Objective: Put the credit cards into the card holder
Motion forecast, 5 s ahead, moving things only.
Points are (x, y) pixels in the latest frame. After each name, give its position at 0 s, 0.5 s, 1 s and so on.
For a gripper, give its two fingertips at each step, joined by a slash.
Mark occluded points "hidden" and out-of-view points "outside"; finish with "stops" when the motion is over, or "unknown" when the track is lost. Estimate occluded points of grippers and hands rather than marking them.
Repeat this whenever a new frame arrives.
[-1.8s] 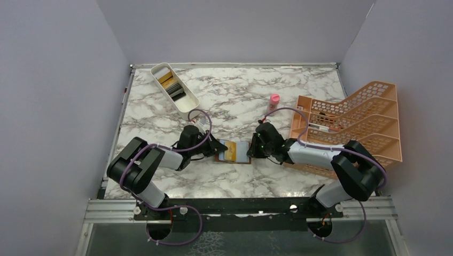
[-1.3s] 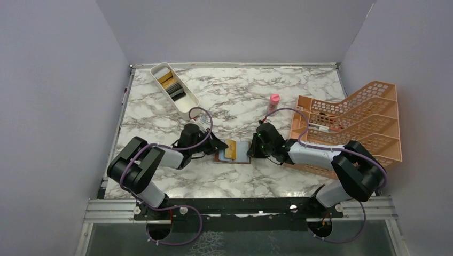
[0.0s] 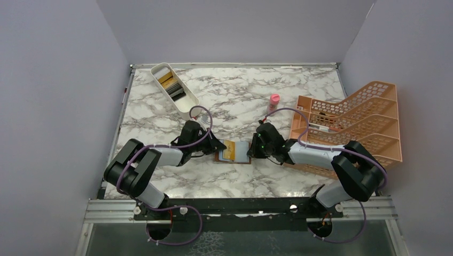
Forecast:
gold credit card: (229, 150) (229, 150) (229, 150) (229, 150) (229, 149) (230, 149) (232, 150) (234, 152) (234, 152) (237, 152) (240, 153)
robot's left gripper: (226, 146)/(226, 146) (225, 146)/(225, 146) (226, 146)/(226, 146) (227, 145)/(227, 145) (228, 145)/(228, 145) (227, 146)/(227, 146) (231, 148)/(231, 148) (231, 149)/(233, 148) (230, 149)/(234, 148) (235, 149)/(239, 148) (233, 147)/(238, 146)

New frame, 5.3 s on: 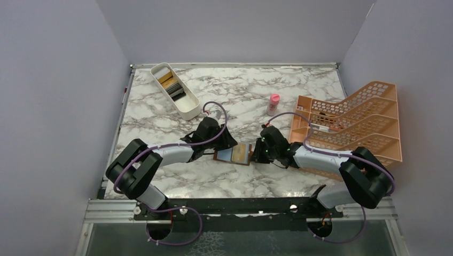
gold credit card: (240, 153) (239, 153) (242, 155) (242, 156) (242, 156) (244, 156) (245, 156) (252, 157) (241, 147) (233, 149) hidden
brown leather card holder: (232, 153) (232, 153) (234, 155) (234, 155) (234, 154) (238, 154) (242, 154) (248, 153) (237, 143) (230, 146) (227, 148)
robot's left gripper: (232, 144)/(237, 143) (234, 148)/(239, 147) (238, 151)/(243, 150) (233, 143)/(239, 142) (215, 143)/(220, 142) (223, 147)/(227, 146) (233, 147)/(236, 147) (241, 148)/(241, 148) (229, 139)/(229, 139) (219, 142)/(219, 142) (218, 142)/(218, 142)
robot's right gripper: (251, 159)/(253, 160) (251, 160)/(253, 160) (250, 159)/(252, 159) (253, 156)/(256, 155) (249, 150)/(253, 148) (247, 155)/(252, 153) (247, 157)/(252, 154) (251, 153)/(257, 151) (249, 154)/(254, 152) (244, 153)/(249, 150) (239, 154)/(243, 151)

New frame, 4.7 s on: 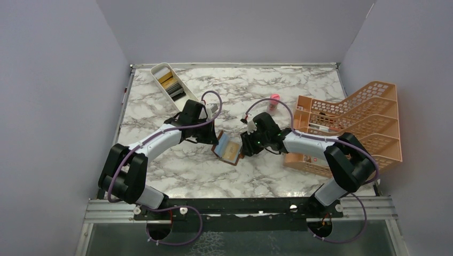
robot's left gripper: (218, 143)/(218, 143) (219, 142)/(219, 142) (218, 142)/(218, 142) (214, 142)/(214, 142) (212, 139)/(212, 139) (222, 146)/(224, 146) (210, 136)/(216, 136) (215, 145)/(218, 144) (221, 141)/(224, 140) (217, 141)/(223, 139) (206, 141)/(206, 141)
robot's right gripper: (242, 153)/(246, 150) (237, 156)/(241, 153) (238, 155)/(239, 154) (236, 155)/(236, 155) (233, 155)/(233, 155) (229, 152)/(229, 152) (234, 160)/(234, 160) stops

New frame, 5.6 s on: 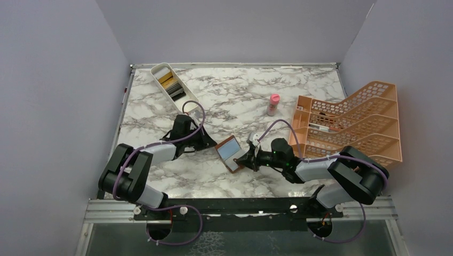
brown leather card holder: (231, 154) (235, 157) (238, 159) (241, 162) (241, 164) (243, 165) (249, 169) (253, 172) stops
robot's left gripper: (217, 143)/(217, 143) (229, 150)/(230, 150) (232, 155)/(233, 155) (236, 155)/(237, 155) (240, 159)/(240, 159) (239, 161)/(240, 161) (244, 166)/(245, 166) (250, 167)/(251, 167) (248, 165)/(250, 165) (251, 169)/(254, 170) (251, 170)/(253, 170)
robot's right gripper: (236, 161)/(236, 161) (237, 162)/(237, 162) (240, 163)/(240, 163) (241, 162)/(241, 162) (243, 163)/(243, 163) (243, 161)/(243, 160) (248, 160)/(248, 159) (256, 166)/(256, 166) (255, 159)/(256, 159) (268, 172)/(272, 174) (266, 173)/(268, 175)

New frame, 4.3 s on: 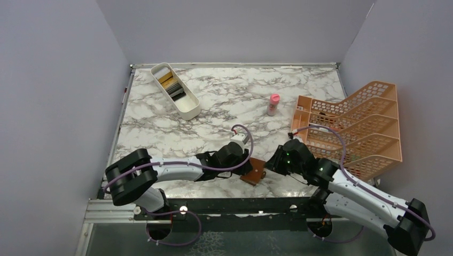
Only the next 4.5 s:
robot's left gripper: (249, 167)/(252, 168) (252, 170)/(254, 171) (251, 170)/(253, 170) (249, 168)/(251, 169) (246, 168)/(250, 170) (248, 169)/(251, 170) (248, 168)/(251, 169) (247, 168)/(250, 168) (244, 167)/(247, 167) (229, 138)/(246, 143)
robot's right gripper: (264, 165)/(268, 166) (267, 174)/(270, 175) (264, 172)/(265, 172) (261, 171)/(263, 171) (260, 171)/(262, 172) (259, 171)/(261, 171) (260, 170)/(261, 170) (260, 170)/(260, 170) (258, 167)/(260, 167) (258, 150)/(274, 151)

